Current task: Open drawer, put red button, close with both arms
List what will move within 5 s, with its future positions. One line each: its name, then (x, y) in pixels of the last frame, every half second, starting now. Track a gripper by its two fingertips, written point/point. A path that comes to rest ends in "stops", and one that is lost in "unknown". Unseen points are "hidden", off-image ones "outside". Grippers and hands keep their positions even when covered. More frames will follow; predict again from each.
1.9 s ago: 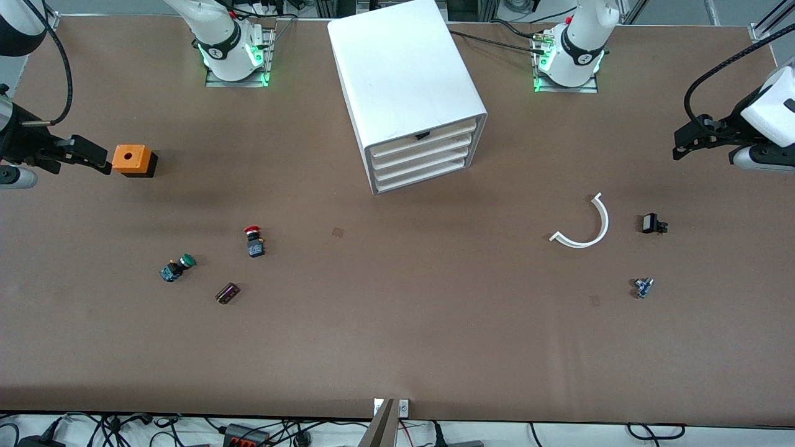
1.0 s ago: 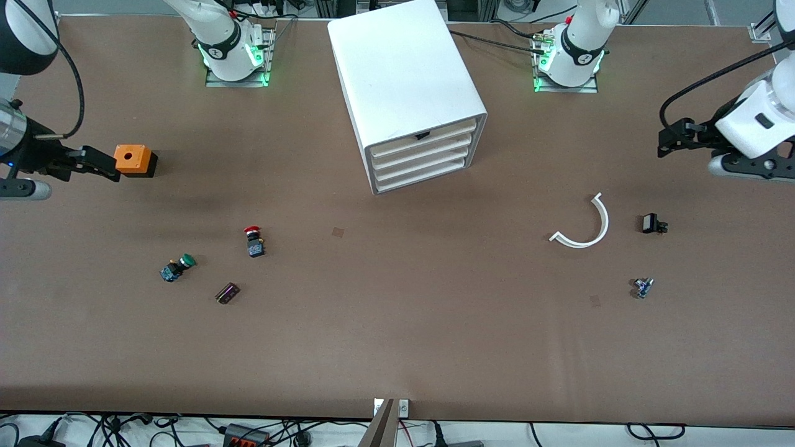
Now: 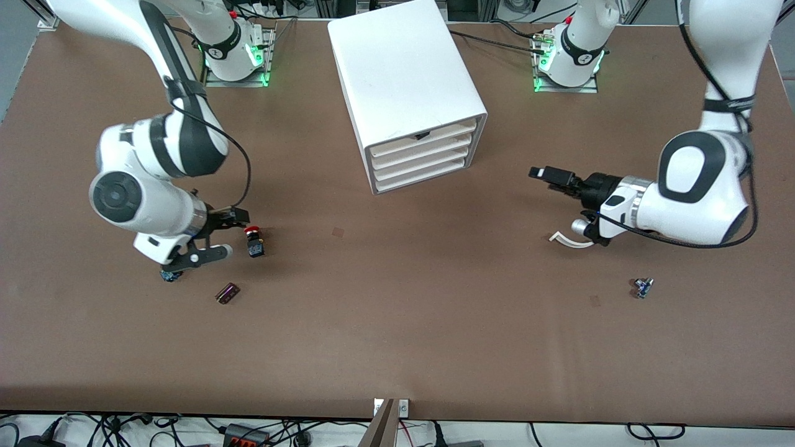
red push button: (255, 241) (255, 241) (255, 241) (255, 241) (253, 248) (252, 257) hidden hidden hidden hidden hidden
white drawer: (421, 148) (421, 148) (421, 148) (421, 148) (422, 149) (428, 161) (433, 172) stops
robot's left gripper: (531, 172)/(550, 183) (483, 162)/(489, 178) (458, 144)/(461, 158) (446, 140)/(448, 150) (446, 145)/(446, 148) (454, 165)/(454, 169) (472, 196)/(474, 203) (500, 202)/(512, 217) (542, 211)/(569, 220) (580, 228)/(613, 233) (586, 240)/(620, 246)
robot's right gripper: (202, 233)/(240, 224) (223, 238)/(257, 229) (234, 242)/(266, 233) (238, 244)/(268, 236) (247, 246)/(260, 242) (234, 266)/(250, 262) (285, 262)/(301, 254) (356, 223)/(372, 216) (405, 192)/(421, 187) (424, 195)/(439, 190) (426, 192)/(441, 187)

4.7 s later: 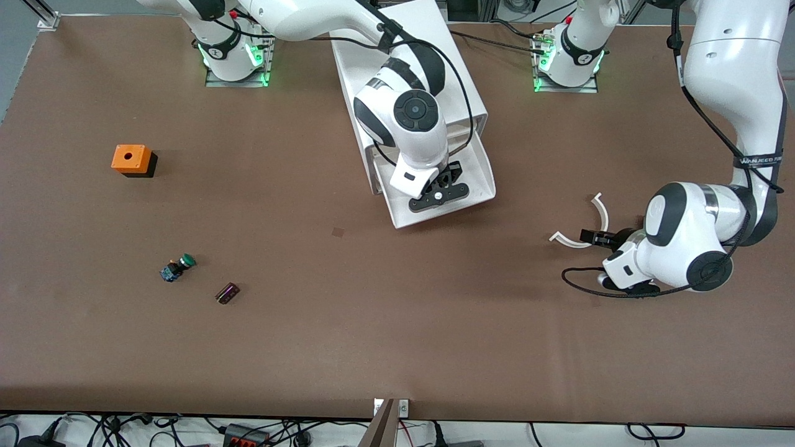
red push button: hidden hidden (432, 190) (432, 190) (432, 190) (432, 190) (431, 187) (421, 159) (417, 151) stops
white drawer: (435, 178) (435, 178) (435, 178) (435, 178) (435, 178) (435, 178) (434, 174) (426, 158) (423, 152) stops
robot's left gripper: (584, 233)/(618, 239) (586, 241)/(620, 246) (586, 241)/(620, 247) (560, 243)/(595, 244) (499, 244)/(533, 241) (449, 232)/(482, 225) (432, 216)/(464, 206) (419, 188)/(452, 179) (415, 175)/(447, 167) (414, 172)/(447, 164) (412, 168)/(445, 160)
robot's right gripper: (425, 193)/(440, 189) (422, 191)/(441, 185) (406, 203)/(445, 197) (301, 251)/(343, 254) (184, 262)/(228, 266) (110, 246)/(155, 249) (47, 223)/(96, 226) (41, 200)/(89, 202) (58, 176)/(104, 179) (60, 165)/(106, 167) (59, 163)/(106, 165)

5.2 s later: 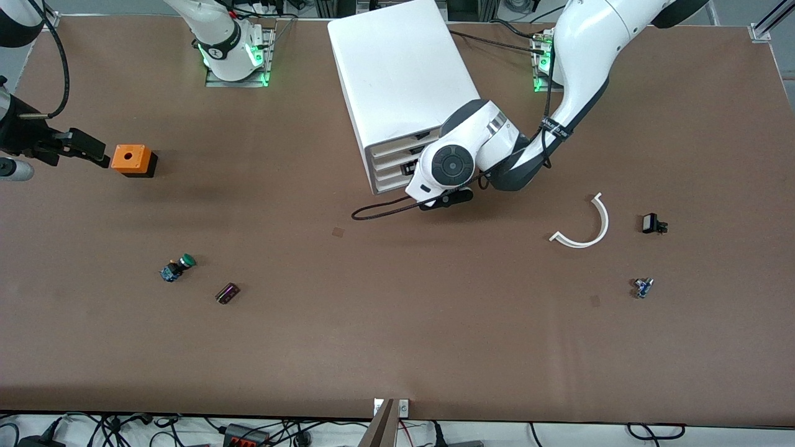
robot's left gripper: (412, 166)/(445, 158) (420, 177)/(453, 167) (490, 228)/(525, 214) (590, 248)/(629, 245) (650, 221)/(696, 227) (680, 183)/(731, 191) (675, 172)/(727, 180) (666, 169)/(718, 178) (664, 165)/(715, 174) stops

